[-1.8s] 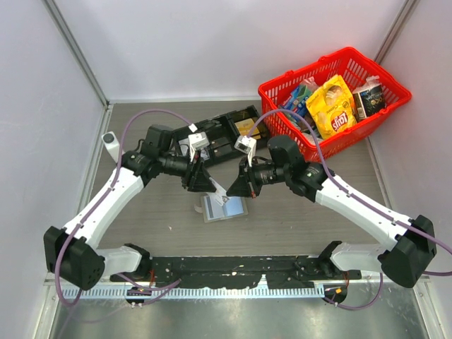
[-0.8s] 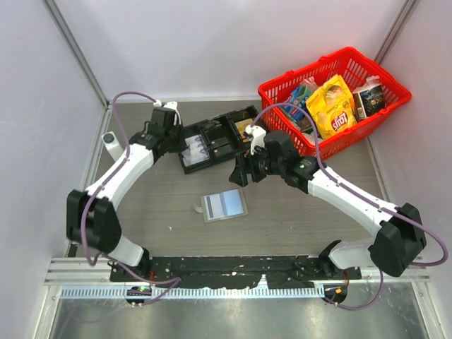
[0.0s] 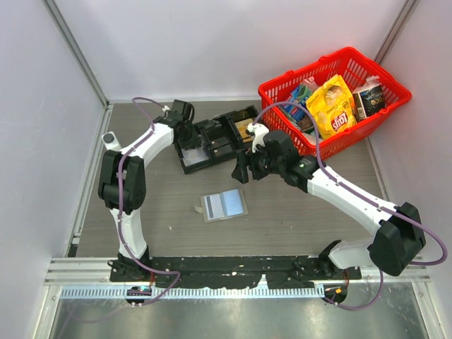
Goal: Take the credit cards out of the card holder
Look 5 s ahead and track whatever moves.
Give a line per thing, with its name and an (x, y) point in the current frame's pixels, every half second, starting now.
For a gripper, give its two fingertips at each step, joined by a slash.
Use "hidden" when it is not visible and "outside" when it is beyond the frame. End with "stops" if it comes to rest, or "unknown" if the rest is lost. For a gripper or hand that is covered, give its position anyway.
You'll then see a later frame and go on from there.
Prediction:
robot's left gripper: (196, 147)/(200, 145) (183, 141)/(193, 137) (186, 199)/(196, 197) (193, 212)/(199, 210) (200, 213)/(201, 213) (196, 206)/(200, 205) (208, 194)/(210, 193) (213, 206)/(214, 206) (216, 206)/(216, 206) (198, 208)/(202, 206) (191, 216)/(197, 214)
robot's right gripper: (233, 175)/(248, 168) (237, 177)/(253, 170) (226, 197)/(241, 187) (208, 211)/(224, 202) (208, 213)/(222, 206) (214, 210)/(229, 205) (221, 196)/(225, 195) (220, 202)/(225, 202) (220, 203)/(224, 203) (219, 207)/(227, 205) (209, 208)/(221, 202)

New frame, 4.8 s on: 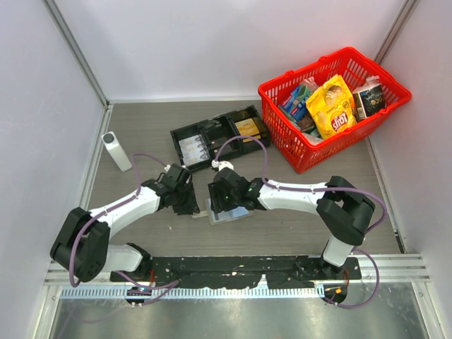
grey card holder with clear sleeves: (230, 208) (230, 208) (232, 206) (232, 206) (232, 204) (232, 201) (233, 199) (233, 199) (233, 199) (236, 198) (240, 196)
robot's right gripper: (213, 207)/(224, 204) (208, 214)/(222, 207) (218, 211)/(225, 208) (213, 211)/(227, 204) (217, 210)/(229, 204) (221, 205)/(232, 199) (223, 196)/(235, 191) (217, 201)/(232, 194) (217, 205)/(231, 198) (225, 202)/(233, 198) (231, 197)/(236, 194)

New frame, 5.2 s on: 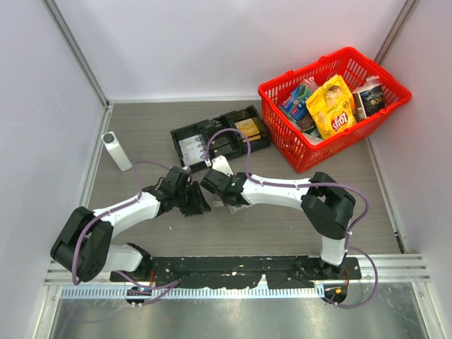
grey card holder with clear sleeves: (241, 196) (241, 196) (240, 196) (240, 197) (239, 198) (239, 198) (234, 201) (227, 206) (221, 210) stops
silver credit card with gold lettering: hidden hidden hidden (246, 194) (246, 194) (246, 194) (241, 197) (234, 202) (229, 205) stops
robot's left gripper: (203, 211)/(210, 209) (214, 207)/(220, 203) (217, 201)/(219, 199) (215, 203)/(215, 203) (213, 205)/(213, 205) (211, 207)/(211, 207) (208, 208)/(208, 208) (200, 217)/(200, 217) (186, 212)/(191, 210) (198, 196)/(205, 193) (215, 200)/(220, 197)
robot's right gripper: (230, 196)/(236, 192) (232, 194)/(240, 191) (231, 195)/(240, 192) (227, 198)/(239, 193) (224, 203)/(236, 198) (227, 199)/(238, 194) (230, 193)/(241, 189) (244, 189)/(255, 185) (230, 194)/(234, 193) (230, 201)/(233, 200) (231, 201)/(234, 201)

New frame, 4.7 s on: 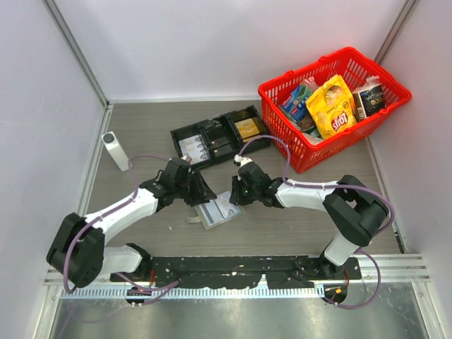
silver credit card with gold lettering: (227, 206) (228, 205) (229, 205) (229, 205) (230, 205) (227, 206) (216, 212) (211, 210) (210, 195) (208, 177) (209, 173)
robot's left gripper: (210, 199)/(215, 196) (216, 205)/(220, 201) (219, 204)/(223, 201) (221, 204)/(224, 202) (223, 202)/(224, 201) (222, 203)/(222, 203) (212, 208)/(212, 208) (204, 211)/(204, 211) (203, 192)/(203, 192) (202, 176)/(202, 176) (202, 174)/(202, 174)
robot's right gripper: (231, 201)/(233, 200) (233, 202)/(235, 201) (233, 202)/(236, 202) (234, 202)/(236, 201) (234, 202)/(236, 202) (233, 202)/(236, 202) (233, 202)/(235, 202) (226, 197)/(238, 196) (221, 187)/(233, 189) (215, 182)/(222, 184) (217, 176)/(217, 176)

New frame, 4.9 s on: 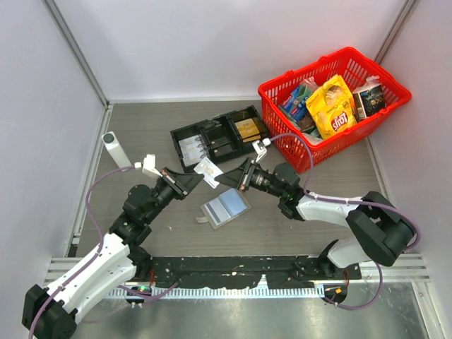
silver credit card with gold lettering: (208, 172) (214, 174) (219, 176) (222, 178) (221, 175) (205, 152) (193, 151) stops
robot's left gripper: (202, 174)/(202, 174) (186, 159)/(197, 158) (206, 154)/(215, 163) (215, 166)/(216, 173) (216, 174)/(216, 174) (206, 154)/(206, 154) (195, 148)/(195, 148) (195, 151)/(200, 148) (187, 151)/(194, 148) (193, 197)/(202, 194) (197, 217)/(202, 215)
robot's right gripper: (216, 177)/(217, 177) (224, 169)/(224, 169) (229, 174)/(229, 174) (232, 180)/(232, 180) (230, 178)/(230, 178) (231, 167)/(241, 162) (239, 166)/(253, 161) (242, 165)/(256, 160) (245, 168)/(260, 164) (230, 191)/(245, 183) (212, 206)/(225, 196)

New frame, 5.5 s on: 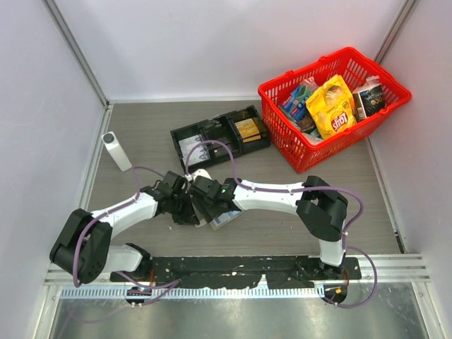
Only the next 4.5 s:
robot's left gripper: (198, 222)/(198, 222) (192, 203)/(197, 202) (206, 207)/(209, 206) (206, 214)/(212, 211) (208, 212)/(214, 209) (210, 206)/(215, 203) (204, 205)/(211, 202) (204, 208)/(211, 205) (208, 204)/(214, 202) (211, 203)/(211, 203)
robot's right gripper: (209, 216)/(221, 206) (216, 211)/(225, 207) (217, 206)/(221, 205) (219, 211)/(223, 210) stops

